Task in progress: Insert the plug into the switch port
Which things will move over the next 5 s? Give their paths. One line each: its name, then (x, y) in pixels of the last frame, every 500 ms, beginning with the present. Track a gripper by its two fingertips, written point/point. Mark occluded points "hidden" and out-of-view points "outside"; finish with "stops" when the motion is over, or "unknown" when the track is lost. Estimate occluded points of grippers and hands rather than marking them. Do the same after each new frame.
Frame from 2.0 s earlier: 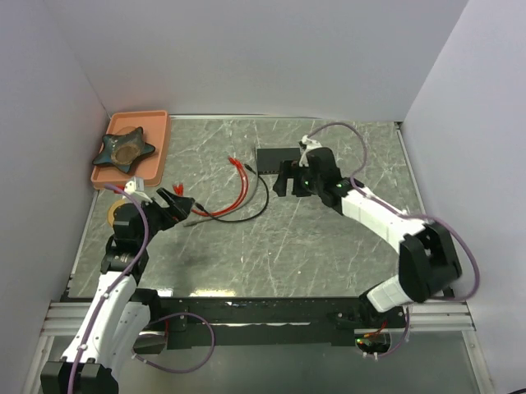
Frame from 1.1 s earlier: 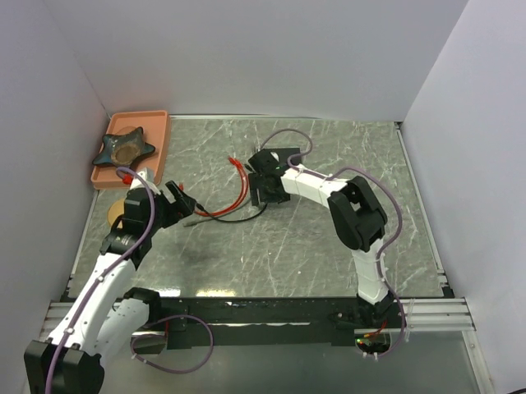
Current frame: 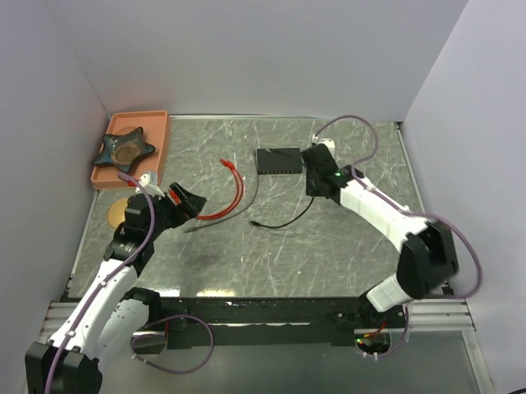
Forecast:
black cable with plugs: (299, 204) (297, 206) (289, 224) (286, 238) (273, 232) (273, 232) (277, 218) (274, 233) (272, 242) (276, 256) (284, 261)
robot's left gripper: (185, 209)/(205, 199) (227, 198)/(239, 194) (244, 189)/(255, 187) (250, 180)/(256, 178) (255, 185)/(262, 184) (253, 186)/(260, 185) (236, 185)/(251, 183) (238, 184)/(250, 184) (244, 184)/(252, 184) (228, 187)/(239, 194) (234, 197)/(242, 208)
robot's right gripper: (315, 189)/(315, 189) (308, 195)/(308, 195) (297, 210)/(297, 210) (291, 221)/(291, 221) (273, 222)/(292, 207) (260, 203)/(260, 203) (281, 189)/(281, 189) (272, 203)/(272, 203) (266, 209)/(266, 209) (260, 223)/(260, 223) (264, 226)/(264, 226)

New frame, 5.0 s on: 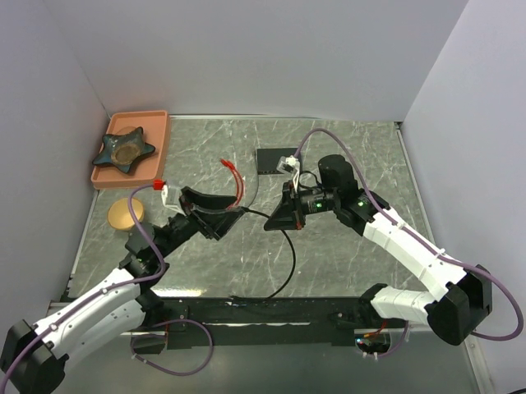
black cable with plugs: (284, 262) (286, 262) (288, 258) (296, 243) (292, 245) (282, 255) (282, 257) (292, 264) (298, 263) (301, 263) (311, 265)
robot's left gripper: (235, 197)/(243, 209) (242, 200)/(246, 208) (252, 198)/(252, 198) (243, 181)/(243, 181) (242, 187)/(242, 187) (241, 187)/(241, 186) (227, 186)/(236, 181) (224, 187)/(231, 188) (237, 188)/(244, 190) (244, 188)/(249, 189) (246, 169)/(263, 167)
robot's right gripper: (264, 226)/(264, 226) (264, 228)/(264, 228) (262, 233)/(268, 221) (257, 208)/(276, 187) (242, 210)/(263, 188) (243, 196)/(245, 194) (243, 197)/(243, 197) (249, 198)/(249, 198) (250, 200)/(250, 200) (252, 203)/(252, 203) (282, 198)/(282, 198)

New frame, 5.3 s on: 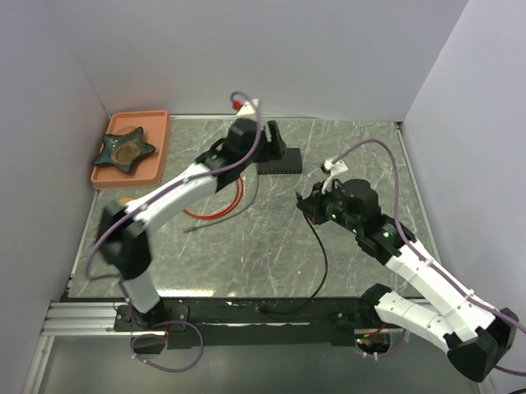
black network switch: (279, 161) (279, 161) (279, 161) (280, 166) (286, 174) (293, 181) (287, 189) (269, 200) (250, 218) (230, 240) (224, 246)
black cable with plugs: (316, 266) (322, 272) (322, 275) (322, 275) (322, 277) (322, 279) (322, 280) (321, 281) (316, 289) (310, 300) (304, 305)
grey cable with plugs: (241, 209) (241, 209) (241, 209) (241, 209) (241, 209) (241, 209) (240, 209) (235, 209) (229, 209) (226, 207) (225, 206)
robot's left gripper: (261, 147)/(284, 145) (263, 152)/(283, 153) (267, 136)/(287, 135) (276, 150)/(295, 151) (280, 161)/(299, 165) (295, 167)/(317, 174) (288, 171)/(309, 176) (263, 184)/(285, 184) (242, 199)/(264, 195) (221, 219)/(246, 215) (195, 225)/(220, 217)
robot's right gripper: (299, 203)/(299, 203) (309, 208)/(309, 208) (307, 212)/(307, 212) (306, 213)/(306, 213) (306, 215)/(306, 215) (307, 217)/(307, 217) (306, 220)/(306, 220) (305, 221)/(305, 221) (296, 231)/(296, 231) (278, 248)/(278, 248) (262, 258)/(263, 258)

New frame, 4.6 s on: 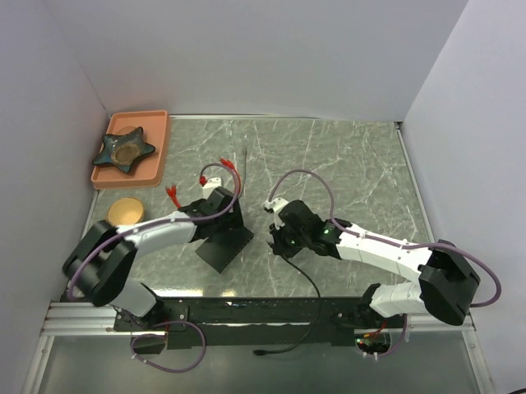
black cable with plugs: (308, 303) (301, 305) (292, 304) (283, 304) (281, 308) (278, 312) (275, 317) (274, 317) (272, 318) (270, 318) (268, 317)
robot's left gripper: (212, 224)/(238, 220) (193, 235)/(217, 226) (200, 239)/(222, 230) (207, 234)/(228, 226) (207, 235)/(227, 227) (207, 235)/(226, 227) (207, 236)/(226, 227) (206, 236)/(225, 226) (205, 237)/(223, 226) (201, 236)/(220, 225) (199, 237)/(217, 224)
robot's right gripper: (275, 251)/(275, 251) (255, 264)/(255, 264) (245, 268)/(245, 268) (251, 257)/(252, 257) (245, 268)/(245, 268) (246, 269)/(246, 269) (242, 268)/(242, 268) (241, 269)/(241, 269) (239, 271)/(239, 270) stops

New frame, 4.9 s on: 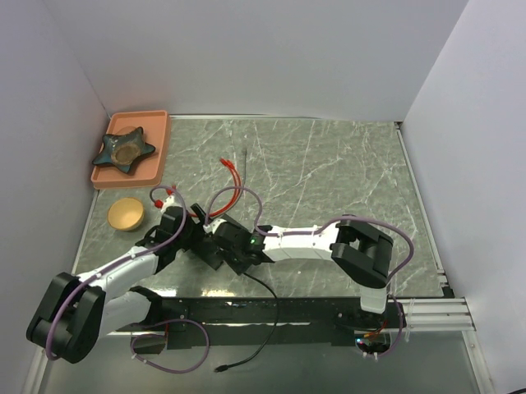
robot's left gripper: (199, 237)/(218, 225) (197, 238)/(213, 225) (201, 236)/(214, 226) (202, 236)/(215, 226) (204, 236)/(216, 227) (204, 236)/(216, 228) (203, 235)/(215, 228) (200, 236)/(211, 228) (199, 235)/(213, 226) (199, 238)/(215, 226) (178, 209)/(199, 198)
robot's right gripper: (237, 269)/(237, 268) (236, 267)/(236, 267) (237, 265)/(237, 265) (237, 263)/(238, 263) (237, 262)/(237, 262) (236, 262)/(236, 261) (235, 261)/(235, 260) (232, 259)/(232, 258) (232, 259)/(232, 258) (224, 252)/(237, 241) (246, 234)/(269, 221)

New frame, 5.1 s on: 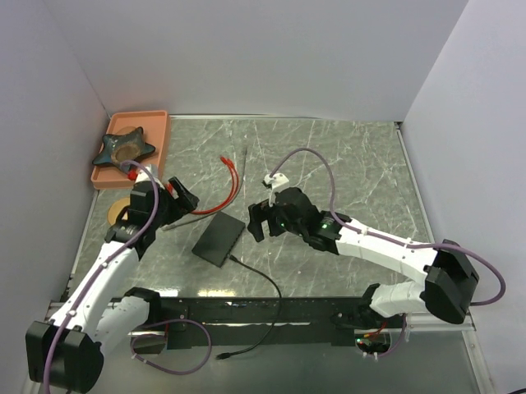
grey cable with plugs: (225, 206) (225, 206) (225, 206) (229, 194) (233, 182) (244, 161) (261, 176) (270, 191) (271, 193) (285, 181) (281, 217)
robot's left gripper: (175, 210)/(196, 199) (186, 194)/(209, 186) (221, 191)/(243, 190) (228, 195)/(239, 195) (232, 181)/(232, 181) (249, 146)/(249, 146) (261, 176)/(261, 176) (270, 198)/(270, 198) (273, 202)/(273, 202) (259, 194)/(271, 205) (245, 199)/(258, 211)
robot's right gripper: (249, 228)/(272, 215) (257, 227)/(281, 216) (267, 224)/(291, 214) (272, 231)/(295, 221) (273, 229)/(297, 219) (284, 224)/(308, 214) (280, 211)/(300, 199) (264, 199)/(274, 195) (270, 185)/(271, 184) (296, 162)/(296, 162) (281, 207)/(281, 207)

